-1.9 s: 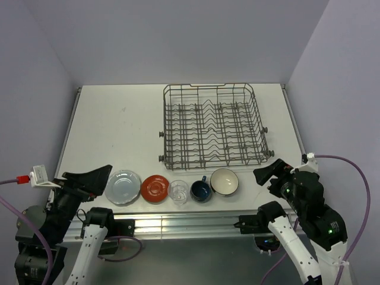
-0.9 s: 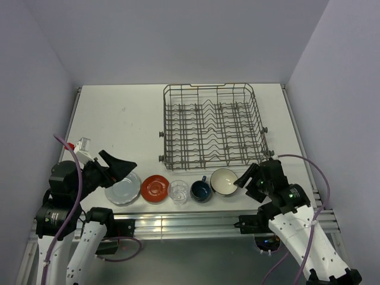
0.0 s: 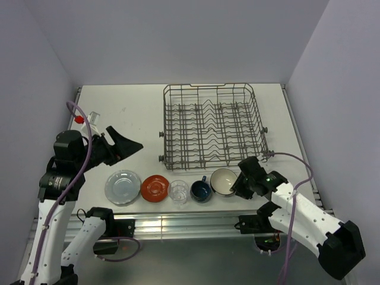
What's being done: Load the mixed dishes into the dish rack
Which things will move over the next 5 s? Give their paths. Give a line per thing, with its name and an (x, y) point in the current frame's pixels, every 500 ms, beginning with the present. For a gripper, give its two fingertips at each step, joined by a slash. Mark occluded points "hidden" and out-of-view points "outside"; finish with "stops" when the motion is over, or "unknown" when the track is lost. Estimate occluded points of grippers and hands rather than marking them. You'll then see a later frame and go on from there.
teal bowl with cream interior: (224, 182) (230, 183) (232, 168) (222, 165) (217, 165) (211, 162) (202, 158) (202, 158) (202, 157) (202, 157) (201, 160)
robot's left gripper: (131, 150)/(142, 145) (150, 153)/(163, 151) (187, 158)/(204, 161) (194, 156)/(211, 160) (204, 159)/(208, 160) (201, 159)/(203, 159) (196, 157)/(197, 157) (198, 158)/(199, 158) (198, 157)/(199, 158) (198, 157)/(199, 157) (195, 152)/(201, 152)
robot's right gripper: (231, 189)/(236, 193) (238, 193)/(239, 193) (244, 176)/(246, 176) (234, 169)/(235, 169) (231, 167)/(232, 167) (224, 162)/(230, 162) (221, 155)/(241, 157) (208, 161)/(225, 160) (200, 163)/(216, 162) (202, 162)/(214, 163) (203, 160)/(214, 161)

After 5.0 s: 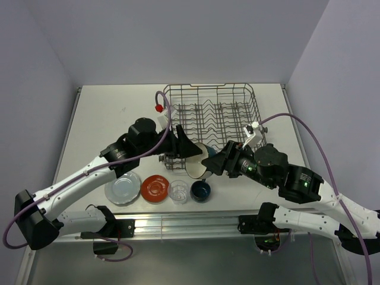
teal bowl with cream interior: (201, 160) (202, 154) (215, 136) (224, 113) hidden (240, 105) (239, 108) (239, 113) stops
robot's left gripper: (194, 151)/(202, 151) (188, 146)/(198, 145) (154, 129)/(171, 124) (149, 155)/(163, 150) (151, 158)/(164, 155) (155, 163)/(168, 161) (153, 165)/(167, 163) (150, 164)/(164, 162) (159, 174)/(173, 175) (163, 181)/(178, 182) (168, 182)/(183, 183)
robot's right gripper: (203, 160)/(215, 161) (198, 158)/(212, 159) (211, 134)/(227, 137) (216, 100)/(234, 101) (224, 103)/(237, 100) (228, 107)/(238, 102) (226, 110)/(237, 103) (217, 113)/(232, 106) (207, 160)/(225, 160) (197, 192)/(209, 192) (212, 197)/(212, 197)

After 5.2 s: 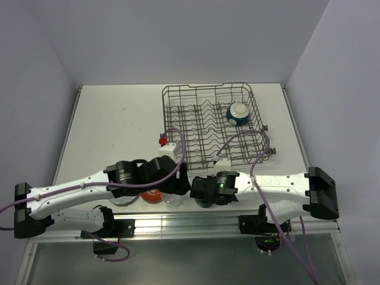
dark blue mug: (204, 196) hidden hidden (198, 177) (198, 172) (199, 171) (202, 169) (207, 160) hidden (237, 134) (247, 135)
robot's left gripper: (174, 184)/(190, 186) (185, 187)/(200, 191) (187, 188)/(190, 188) (192, 173)/(195, 174) (194, 171)/(197, 171) (195, 170)/(198, 170) (194, 167)/(197, 168) (169, 157)/(189, 156) (156, 160)/(176, 158) (152, 168)/(172, 167) (150, 171)/(170, 170)
robot's right gripper: (217, 195)/(217, 195) (212, 188)/(212, 188) (202, 186)/(208, 186) (205, 177)/(221, 179) (193, 179)/(212, 179) (193, 173)/(209, 175) (194, 171)/(207, 173) (203, 160)/(218, 163) (230, 133)/(247, 135) (232, 135)/(246, 132) (238, 137)/(249, 133)

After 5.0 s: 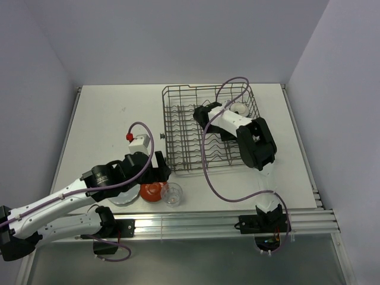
clear drinking glass: (172, 195) (172, 195) (172, 195) (172, 195) (171, 195) (171, 194) (181, 181) (189, 179) (191, 174) (192, 161) (205, 139)
robot's left gripper: (150, 171)/(170, 170) (149, 173)/(169, 171) (147, 178)/(167, 176) (147, 181)/(167, 179) (152, 193)/(165, 191) (162, 194)/(162, 194) (173, 179)/(173, 179) (182, 175)/(182, 175) (183, 171)/(183, 171) (175, 163)/(181, 162) (141, 154)/(159, 145)
robot's right gripper: (238, 138)/(249, 134) (242, 138)/(253, 133) (240, 138)/(253, 132) (229, 132)/(245, 128) (221, 125)/(245, 127) (214, 155)/(236, 155) (196, 174)/(207, 171) (195, 178)/(195, 172) (197, 182)/(193, 177) (194, 170)/(194, 164) (201, 135)/(215, 138)

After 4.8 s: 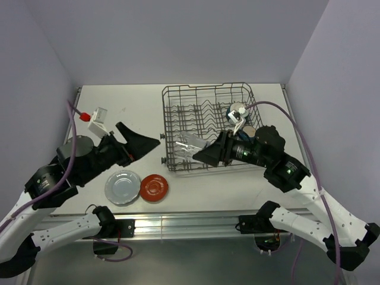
clear drinking glass: (193, 147) (220, 128) (229, 132) (232, 134) (231, 132) stops
robot's left gripper: (146, 147)/(159, 140) (141, 159)/(161, 152) (137, 163)/(157, 155) (139, 169)/(157, 160) (141, 175)/(158, 163) (129, 177)/(144, 161) (115, 176)/(127, 159) (115, 183)/(127, 170) (118, 184)/(130, 171) (116, 184)/(129, 171) (118, 187)/(125, 180)
robot's right gripper: (194, 155)/(201, 152) (212, 131)/(228, 133) (222, 134)/(238, 135) (226, 135)/(241, 136) (224, 135)/(242, 136) (218, 128)/(239, 129) (218, 131)/(241, 133) (223, 135)/(245, 136) (226, 136)/(249, 137) stops

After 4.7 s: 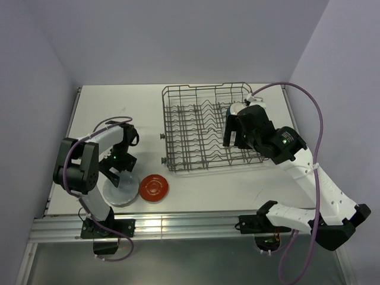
pale blue plate: (121, 188) (119, 185) (118, 179) (124, 157) (134, 150) (144, 144) hidden hidden hidden hidden hidden
robot's left gripper: (116, 186)/(128, 174) (119, 188)/(121, 187) (121, 165)/(123, 163) (121, 150)/(121, 150) (124, 144)/(124, 144) (135, 141)/(135, 141) (137, 142)/(137, 142) (136, 142)/(136, 142) (136, 143)/(136, 143) (136, 144)/(137, 142) (125, 135)/(133, 115)
robot's right gripper: (225, 138)/(248, 139) (225, 138)/(248, 139) (223, 140)/(244, 141) (214, 139)/(229, 136) (180, 148)/(188, 139) (155, 150)/(160, 142) (145, 147)/(146, 146) (145, 146)/(145, 145) (144, 147)/(146, 143) (145, 146)/(145, 146) (161, 155)/(161, 155)

